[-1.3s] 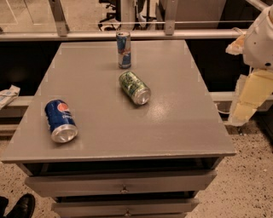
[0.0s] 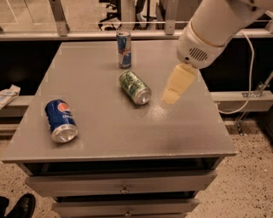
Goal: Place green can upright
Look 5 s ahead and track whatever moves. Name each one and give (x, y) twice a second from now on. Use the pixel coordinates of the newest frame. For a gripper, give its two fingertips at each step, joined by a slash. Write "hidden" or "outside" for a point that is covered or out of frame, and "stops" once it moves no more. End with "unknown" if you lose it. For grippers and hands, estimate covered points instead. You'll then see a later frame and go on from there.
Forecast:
green can: (135, 88) (135, 88) (135, 88) (135, 88) (135, 88) (135, 88) (135, 88) (136, 87) (139, 84) (145, 77) (150, 70)
robot gripper: (165, 105)/(183, 46) (160, 104)/(180, 46) (157, 103)/(177, 46) (134, 95)/(160, 49) (111, 87)/(142, 52) (107, 90)/(144, 61) (108, 92)/(145, 69) (116, 92)/(142, 75) (123, 87)/(141, 75) (128, 77)/(143, 65) (131, 65)/(144, 56)

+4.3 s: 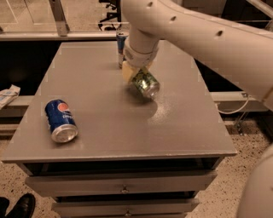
green can: (143, 80) (148, 73) (153, 67) (158, 63) (163, 59) (158, 62) (155, 67) (155, 74) (158, 80) (159, 83) (160, 84)
robot gripper: (127, 81)/(142, 68) (130, 69)/(144, 59) (135, 62)/(147, 52) (142, 57)/(151, 47) (148, 52)/(155, 41) (145, 57)/(153, 43) (143, 63)/(151, 47) (144, 70)/(151, 53) (147, 75)/(153, 59) (149, 81)/(155, 63) (157, 92)/(165, 61)

